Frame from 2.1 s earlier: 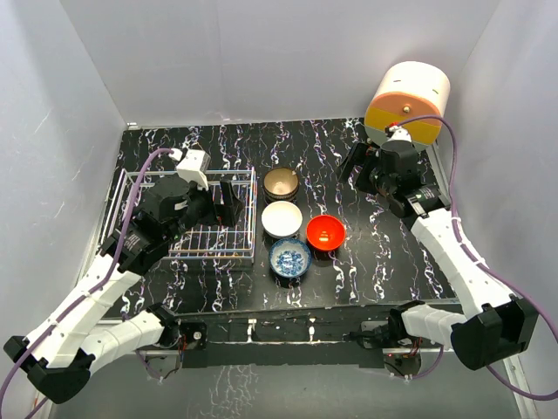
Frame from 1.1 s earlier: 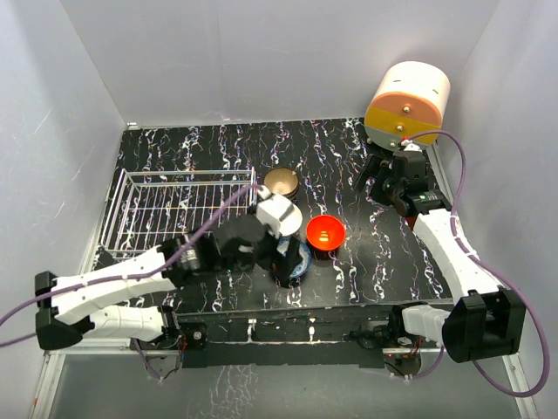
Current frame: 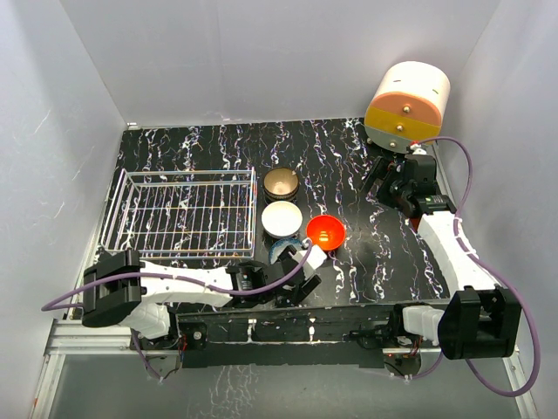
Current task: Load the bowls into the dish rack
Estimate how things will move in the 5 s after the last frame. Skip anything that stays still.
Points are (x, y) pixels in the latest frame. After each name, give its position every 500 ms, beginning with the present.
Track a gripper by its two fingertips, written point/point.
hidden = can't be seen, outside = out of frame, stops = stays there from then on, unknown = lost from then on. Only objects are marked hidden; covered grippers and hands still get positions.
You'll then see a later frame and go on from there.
blue and white patterned bowl: (289, 258) (289, 258) (286, 258) (292, 254) (289, 231) (229, 184) (222, 195) (228, 203) (225, 212) (219, 215) (213, 215)
robot's left gripper: (293, 267)/(308, 285) (294, 266)/(306, 280) (300, 271)/(302, 274) (310, 284)/(311, 286) (299, 235)/(301, 236) (237, 186)/(239, 187) (226, 189)/(227, 188) (231, 190)/(231, 189) (223, 201)/(224, 200) (213, 207)/(214, 205) (207, 215)/(210, 206)
robot's right gripper: (358, 185)/(384, 198) (357, 188)/(382, 201) (362, 189)/(386, 203) (364, 189)/(388, 203) (365, 188)/(389, 202) (363, 191)/(387, 206) (362, 194)/(385, 209) stops

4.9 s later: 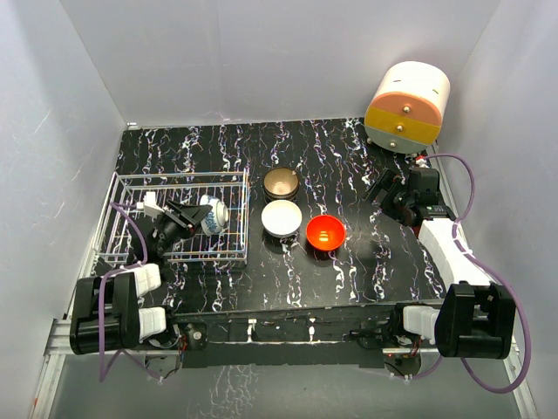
blue and white patterned bowl: (214, 216) (208, 215) (202, 217) (199, 218) (197, 218) (197, 218) (197, 218) (197, 218) (196, 218) (188, 219) (168, 232)
robot's left gripper: (208, 214)/(211, 206) (198, 218)/(203, 208) (187, 222)/(195, 211) (175, 226)/(185, 213) (161, 208)/(177, 194) (184, 207)/(207, 200) (178, 211)/(202, 204) (180, 211)/(202, 205) (182, 211)/(200, 206) (175, 213)/(190, 208) (149, 230)/(163, 221)
robot's right gripper: (362, 196)/(386, 211) (362, 197)/(386, 211) (362, 198)/(385, 213) (361, 200)/(385, 214) (360, 200)/(383, 214) (359, 203)/(382, 218) (360, 203)/(382, 217) (360, 207)/(382, 221) stops

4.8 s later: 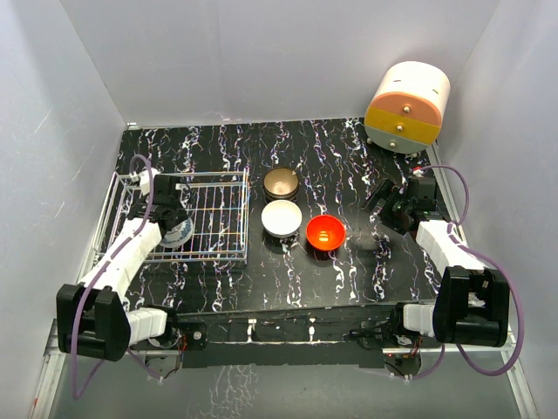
blue and white patterned bowl: (173, 230) (156, 236) (142, 240) (134, 241) stops
robot's left gripper: (159, 224)/(174, 216) (138, 234)/(151, 224) (126, 239)/(137, 227) (118, 242)/(130, 228) (117, 243)/(140, 219) (116, 197)/(145, 175) (181, 158)/(212, 153) (286, 194)/(313, 217) (285, 216)/(305, 233) (283, 222)/(301, 235) (288, 229)/(290, 230)

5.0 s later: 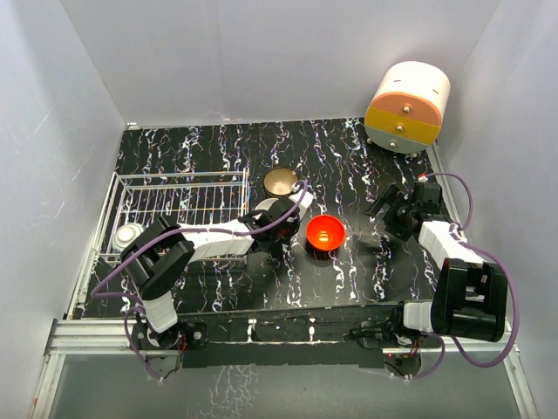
white bowl: (273, 216) hidden (269, 167) (212, 178) (214, 198) (210, 209) (204, 217) (198, 221) (199, 198) (215, 190) (215, 193)
robot's left gripper: (288, 229)/(290, 230) (300, 234)/(303, 236) (281, 176)/(284, 178) (222, 175)/(224, 174) (221, 189)/(221, 188) (215, 199)/(215, 198) (209, 208)/(209, 206) (202, 210)/(202, 209) (202, 185)/(202, 183) (221, 178)/(220, 176) (220, 183)/(220, 181)

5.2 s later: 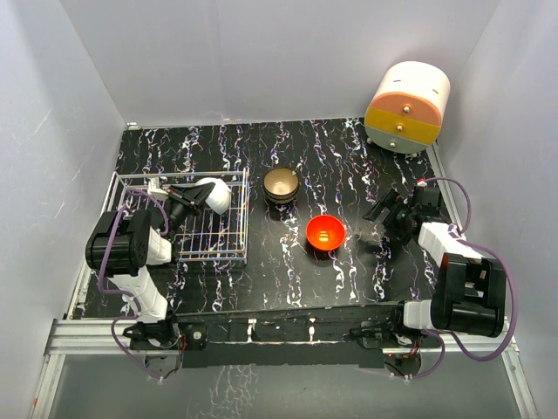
white bowl: (214, 196) (211, 197) (206, 193) (205, 193) (201, 195) (200, 201) (198, 201) (197, 202) (197, 202) (196, 202) (189, 201)
robot's left gripper: (215, 187)/(214, 186) (210, 191)/(209, 189) (208, 200)/(205, 191) (208, 200)/(206, 189) (201, 201)/(204, 182) (188, 209)/(199, 186) (171, 210)/(189, 188) (185, 181)/(213, 171) (174, 194)/(205, 187) (174, 199)/(203, 192) (174, 200)/(197, 194)

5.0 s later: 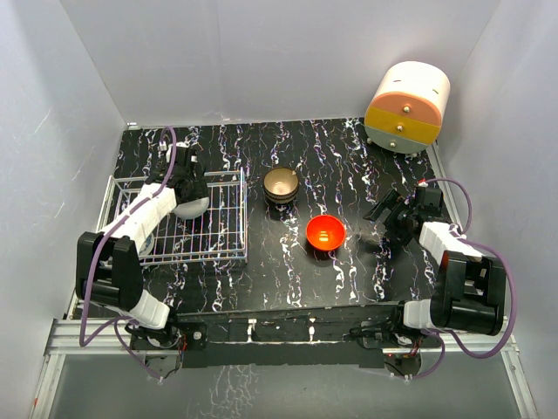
white bowl: (190, 201) (168, 202) (144, 203) (137, 204) stops
robot's left gripper: (175, 200)/(198, 194) (156, 207)/(172, 199) (135, 212)/(150, 203) (127, 215)/(153, 197) (168, 171)/(202, 161) (264, 173)/(293, 189) (287, 181)/(304, 197) (286, 183)/(301, 196) (286, 193)/(297, 203) stops

